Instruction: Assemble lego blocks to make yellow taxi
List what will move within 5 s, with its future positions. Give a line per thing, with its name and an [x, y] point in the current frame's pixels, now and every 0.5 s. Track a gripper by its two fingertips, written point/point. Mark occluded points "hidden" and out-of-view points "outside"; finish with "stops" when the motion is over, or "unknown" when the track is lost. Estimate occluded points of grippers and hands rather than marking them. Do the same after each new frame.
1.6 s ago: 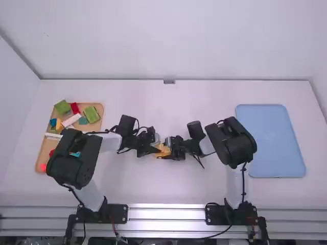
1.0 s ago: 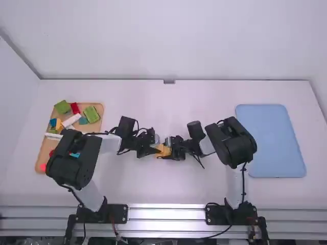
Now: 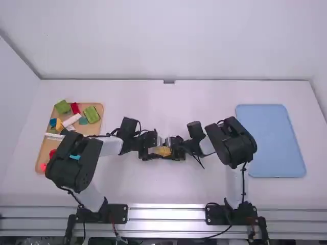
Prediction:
robot's left gripper: [162, 141]/[163, 156] [159, 144]/[159, 144] [161, 150]/[161, 150] [163, 147]/[163, 147] [140, 112]/[153, 128] [122, 112]/[139, 123] [118, 110]/[135, 118] [93, 117]/[115, 114] [50, 135]/[70, 119] [15, 140]/[32, 118] [33, 103]/[55, 94]
robot's right gripper: [162, 157]/[161, 146] [162, 157]/[161, 146] [163, 157]/[162, 146] [164, 154]/[163, 144] [163, 155]/[163, 144] [164, 156]/[165, 137] [167, 129]/[174, 108] [143, 119]/[149, 98] [119, 113]/[121, 90] [108, 118]/[108, 94] [111, 109]/[114, 85]

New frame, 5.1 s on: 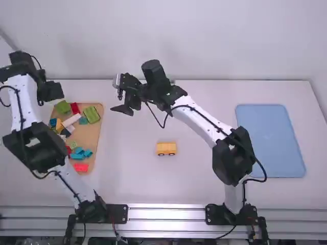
yellow lego roof block: [59, 125] [59, 125] [59, 125] [59, 126] hidden hidden hidden hidden hidden [148, 99] [154, 100]
robot's left gripper: [39, 103]/[60, 97] [44, 126]/[56, 123] [54, 124]/[61, 123] [53, 127]/[62, 125] [55, 127]/[63, 125] [61, 128]/[64, 127] [56, 118]/[59, 117] [122, 101]/[126, 103] [137, 102]/[141, 104] [146, 102]/[150, 104] [149, 101]/[153, 103]
robot's right gripper: [112, 109]/[114, 85] [113, 110]/[115, 87] [114, 109]/[118, 86] [116, 107]/[120, 85] [117, 108]/[121, 85] [117, 108]/[121, 85] [123, 101]/[129, 80] [124, 97]/[132, 79] [146, 101]/[154, 85] [144, 104]/[150, 92] [144, 100]/[150, 93]

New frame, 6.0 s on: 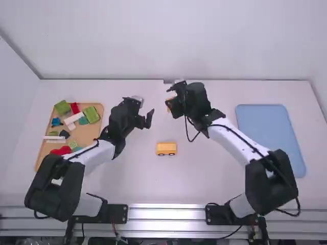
yellow lego roof block: [169, 105] hidden [151, 134] [144, 145] [143, 148] stops
robot's left gripper: [134, 103]/[153, 110] [125, 105]/[145, 110] [77, 120]/[100, 113] [64, 136]/[86, 124] [67, 133]/[89, 123] [80, 126]/[103, 122] [109, 116]/[127, 124] [133, 123]/[139, 140] [140, 130]/[143, 149] [138, 130]/[142, 148] [143, 134]/[145, 152]
robot's right gripper: [166, 102]/[170, 99] [174, 125]/[178, 123] [145, 133]/[146, 129] [138, 147]/[139, 143] [139, 154]/[142, 137] [140, 127]/[147, 111] [150, 125]/[163, 108] [158, 138]/[169, 121] [167, 133]/[179, 117] stops

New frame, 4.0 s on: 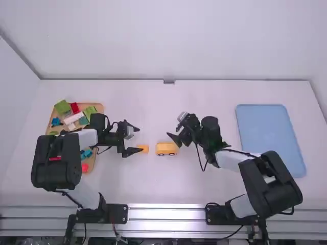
yellow lego roof block: [143, 149] [143, 148] [143, 148] [143, 148] [143, 148] [143, 146] [151, 144] [159, 142] [164, 145] stops
robot's left gripper: [140, 130]/[143, 149] [138, 130]/[142, 148] [143, 134]/[145, 152] [141, 140]/[143, 153] [143, 145]/[143, 149] [142, 144]/[142, 149] [156, 138]/[156, 144] [158, 140]/[159, 146] [163, 142]/[163, 148] stops
robot's right gripper: [167, 133]/[179, 117] [167, 133]/[180, 117] [168, 134]/[180, 118] [168, 134]/[180, 118] [168, 134]/[180, 118] [172, 133]/[185, 118] [171, 152]/[177, 134] [171, 157]/[171, 138] [169, 156]/[168, 137] [167, 157]/[166, 141] [167, 155]/[166, 144]

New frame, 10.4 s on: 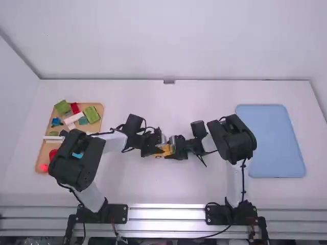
yellow lego car base: [163, 151] [165, 150] [166, 149] [167, 146] [175, 144] [212, 142] [248, 140] [263, 139] hidden hidden hidden
yellow lego roof block: [164, 148] [165, 148] [166, 146] [168, 143] [176, 140] [213, 138] [250, 136] [265, 136] hidden hidden hidden
robot's left gripper: [162, 146]/[163, 152] [164, 146]/[165, 152] [165, 144]/[165, 150] [156, 134]/[158, 152] [138, 122]/[145, 136] [128, 119]/[142, 126] [125, 117]/[142, 120] [120, 105]/[141, 108] [106, 104]/[128, 107] [96, 123]/[112, 123] [104, 141]/[111, 142]
robot's right gripper: [165, 156]/[164, 145] [166, 156]/[165, 145] [166, 155]/[165, 144] [165, 155]/[164, 144] [174, 141]/[176, 131] [236, 120]/[247, 116] [258, 130]/[275, 132] [255, 126]/[278, 132] [236, 113]/[261, 113] [229, 122]/[246, 122] [228, 140]/[235, 140]

